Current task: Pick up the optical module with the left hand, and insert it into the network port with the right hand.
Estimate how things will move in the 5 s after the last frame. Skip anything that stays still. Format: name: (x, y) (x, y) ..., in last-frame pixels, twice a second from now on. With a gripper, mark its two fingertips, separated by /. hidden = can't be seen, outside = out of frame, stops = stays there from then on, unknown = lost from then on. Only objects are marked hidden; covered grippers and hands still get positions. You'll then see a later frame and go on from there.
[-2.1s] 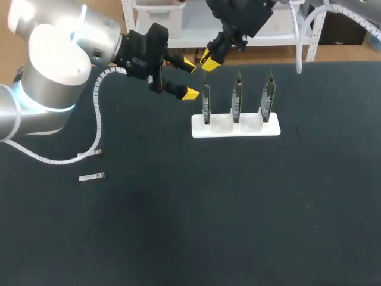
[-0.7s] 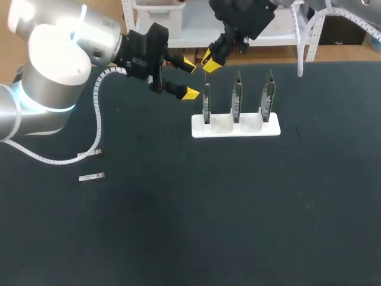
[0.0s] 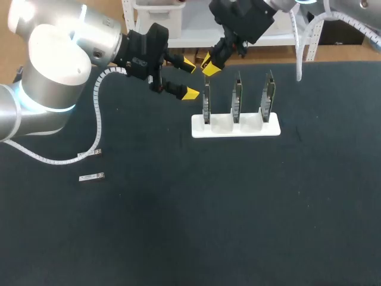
silver optical module: (206, 78) (206, 86) stops
robot's right gripper: (206, 72)/(205, 69) (207, 76)/(204, 65) (222, 75)/(214, 55) (217, 71)/(215, 66) (209, 71)/(209, 71) (204, 73)/(204, 72) (203, 73)/(203, 73) (203, 75)/(203, 75) (202, 77)/(202, 77) stops

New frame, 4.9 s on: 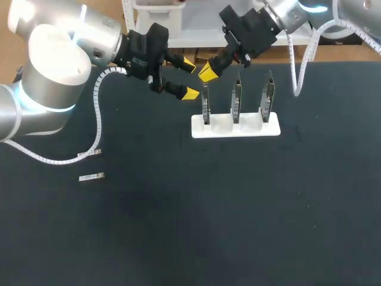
robot's right gripper: (202, 78)/(202, 78) (203, 78)/(203, 78) (202, 78)/(202, 78) (201, 65)/(201, 65) (232, 66)/(232, 66) (248, 69)/(248, 69) (253, 70)/(253, 69) (255, 73)/(255, 73) (254, 73)/(254, 73) (253, 74)/(252, 72) (255, 83)/(250, 64)

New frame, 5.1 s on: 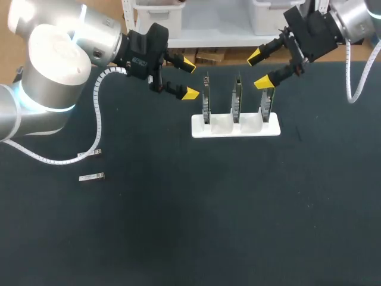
robot's left gripper: (193, 70)/(196, 94) (166, 69)/(170, 96) (122, 92)/(131, 120) (126, 94)/(133, 124) (97, 117)/(107, 145) (86, 125)/(93, 153) (80, 137)/(86, 164) (81, 141)/(87, 167) stops

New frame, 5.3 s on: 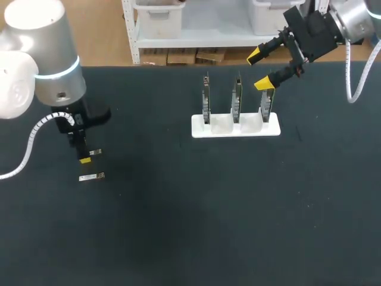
silver optical module: (89, 153) (89, 150) (121, 113) (123, 100) (131, 86) (161, 66) (182, 51) (196, 47) (222, 48) (229, 54) (233, 58)
robot's left gripper: (83, 148)/(86, 161) (84, 151)/(85, 155) (117, 114)/(118, 118) (121, 94)/(122, 97) (128, 91)/(129, 94) (178, 59)/(179, 62) (178, 59)/(178, 62) (197, 56)/(198, 59) (221, 54)/(222, 57) (230, 57)/(231, 60) (232, 64)/(233, 67)

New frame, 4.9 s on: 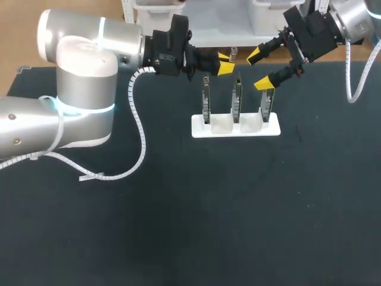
silver optical module: (232, 58) (239, 60) (241, 61) (242, 62) (243, 62) stops
robot's left gripper: (231, 63)/(232, 66) (238, 68)/(239, 71) (240, 67)/(241, 70) (241, 68)/(242, 71) (242, 68)/(243, 71) (242, 69)/(243, 72) stops

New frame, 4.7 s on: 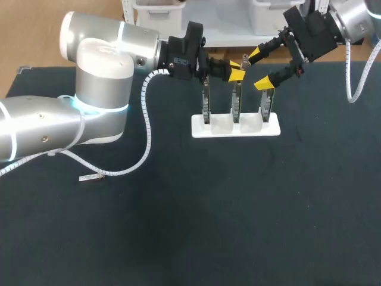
robot's left gripper: (242, 71)/(243, 74) (242, 71)/(243, 74) (242, 71)/(243, 74) (242, 71)/(243, 74) (242, 71)/(243, 74) (242, 71)/(243, 74) (242, 71)/(243, 74) (242, 71)/(243, 74) (241, 64)/(244, 81) (237, 60)/(240, 82) (226, 66)/(230, 87)
robot's right gripper: (256, 85)/(249, 62) (259, 75)/(253, 51) (252, 78)/(246, 53) (247, 73)/(241, 48) (245, 72)/(238, 48) (246, 71)/(238, 47) (242, 64)/(239, 55) (241, 61)/(240, 58) stops

